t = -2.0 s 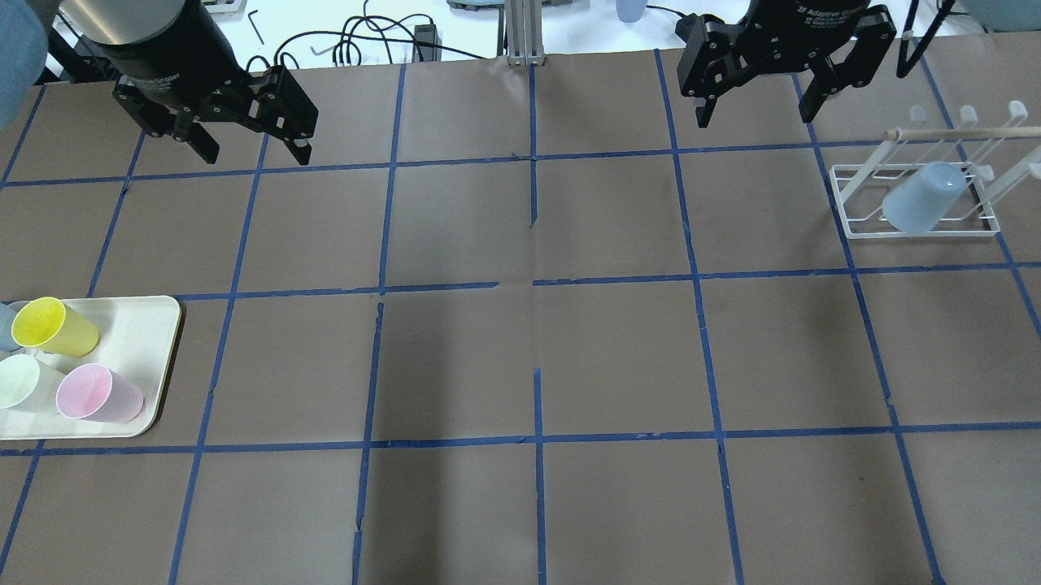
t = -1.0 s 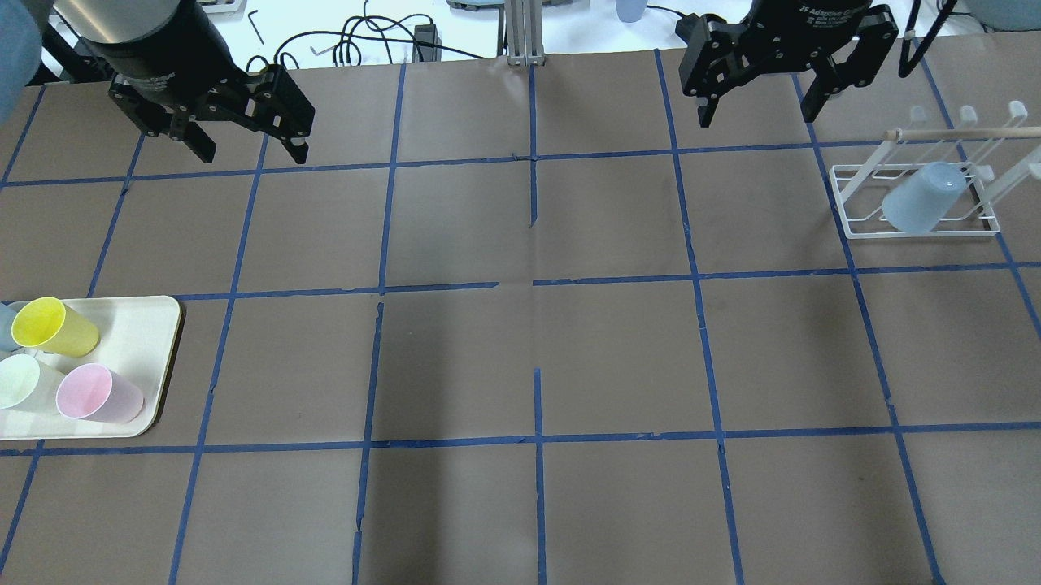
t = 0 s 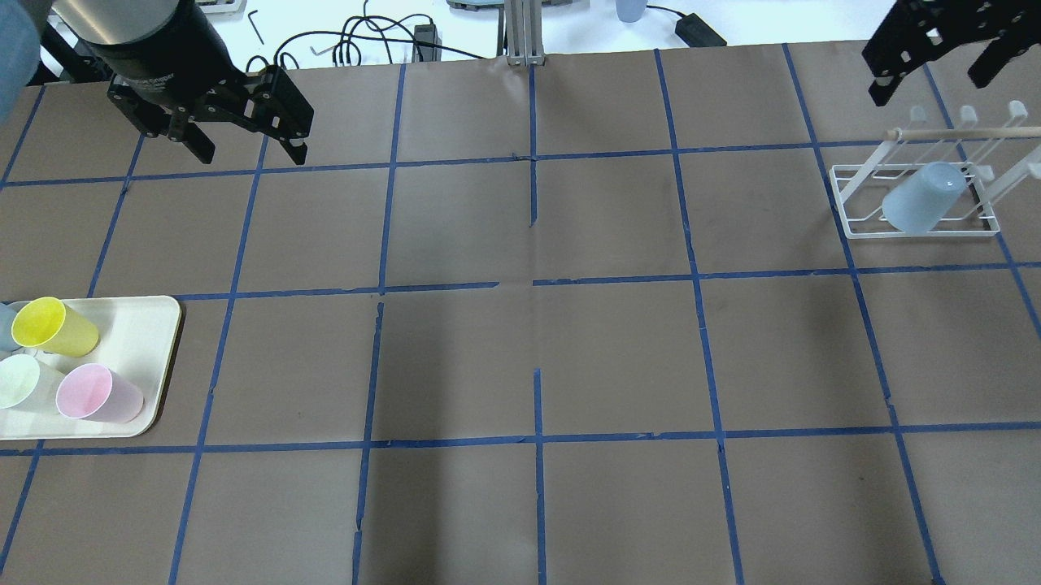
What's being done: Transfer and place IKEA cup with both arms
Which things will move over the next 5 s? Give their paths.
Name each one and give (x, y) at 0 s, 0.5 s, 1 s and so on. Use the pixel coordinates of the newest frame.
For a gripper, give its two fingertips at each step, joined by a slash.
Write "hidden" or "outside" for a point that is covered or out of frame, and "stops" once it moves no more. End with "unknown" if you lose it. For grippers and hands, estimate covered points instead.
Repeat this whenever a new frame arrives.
light blue cup: (924, 197) (924, 197) (924, 197) (924, 197) (924, 197) (924, 197) (919, 200) (926, 196) (942, 185) (976, 175) (1002, 190)
robot's right gripper: (883, 98)/(974, 82) (1014, 103)/outside (1006, 115)/outside (948, 139)/(1016, 130) (909, 173)/(970, 163) (900, 186)/(959, 176) (900, 189)/(956, 179) (910, 188)/(952, 180) (927, 175)/(971, 167) (962, 157)/(1012, 148) (998, 169)/outside

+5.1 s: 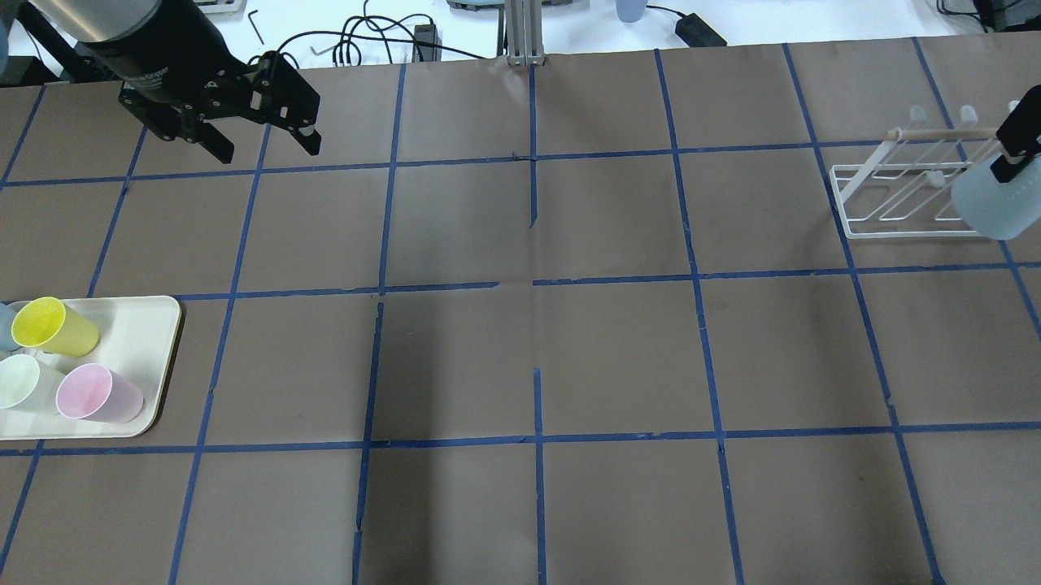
light blue cup: (1005, 193) (942, 209) (860, 176) (782, 136) (718, 94) (670, 82) (632, 89) stops
robot's left gripper: (231, 151)/(312, 144) (241, 158)/(308, 128) (300, 177)/(338, 128) (382, 155)/(385, 84) (451, 127)/(436, 48) (531, 144)/(520, 67) (574, 155)/(566, 79) (589, 157)/(584, 84) (608, 151)/(604, 90) (615, 137)/(613, 98) (619, 120)/(619, 106)
robot's right gripper: (998, 173)/outside (931, 188)/(985, 190) (832, 172)/(870, 195) (771, 109)/(789, 163) (737, 47)/(739, 122) (683, 33)/(685, 115) (650, 43)/(655, 124) stops

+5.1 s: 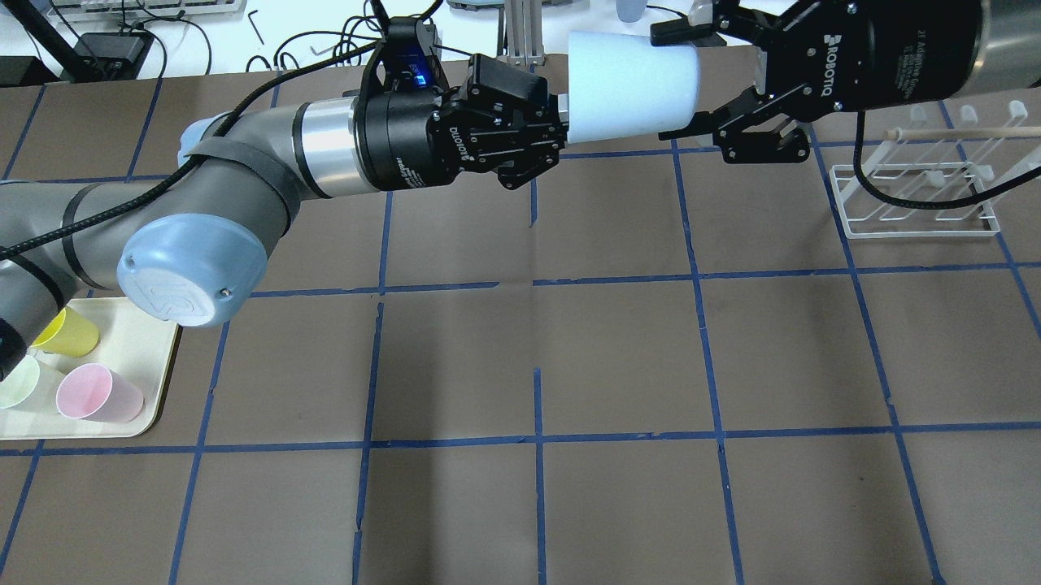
light blue cup: (633, 86) (631, 81) (605, 116) (579, 151) (448, 206) (285, 257) (174, 275) (122, 286) (111, 295) (120, 301) (125, 306)
robot's left gripper: (619, 118)/(619, 108) (620, 111)/(620, 107) (617, 121)/(617, 118) (576, 166)/(577, 164) (440, 229)/(441, 227) (258, 255)/(260, 255) (137, 265)/(139, 265) (87, 279)/(89, 280) (81, 282)/(82, 283) (96, 288)/(98, 288) (104, 294)/(108, 296)
robot's right gripper: (647, 42)/(654, 126) (658, 23)/(667, 138) outside/(691, 111) (730, 46)/(763, 134) (785, 124)/(852, 175) (788, 149)/(877, 173) (753, 160)/(846, 167) (742, 141)/(834, 144) (738, 127)/(829, 130) (733, 133)/(825, 135) (731, 134)/(823, 137)

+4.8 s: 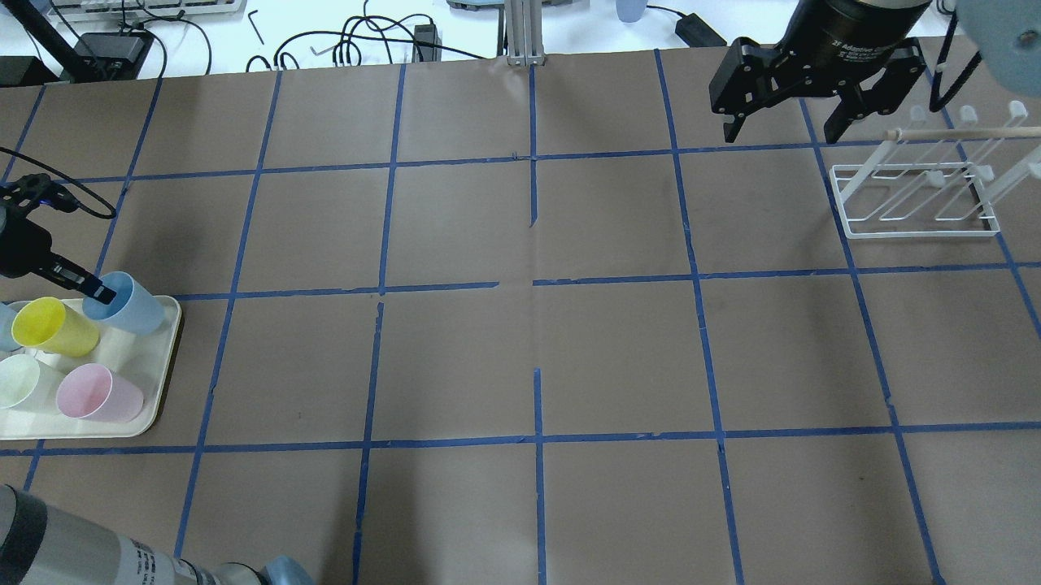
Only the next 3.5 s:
robot's left gripper: (101, 291)/(103, 292) (104, 295)/(113, 299) (98, 292)/(116, 300) (71, 267)/(96, 278) (76, 199)/(111, 213) (154, 168)/(214, 179) (202, 168)/(281, 173) (209, 174)/(295, 170)

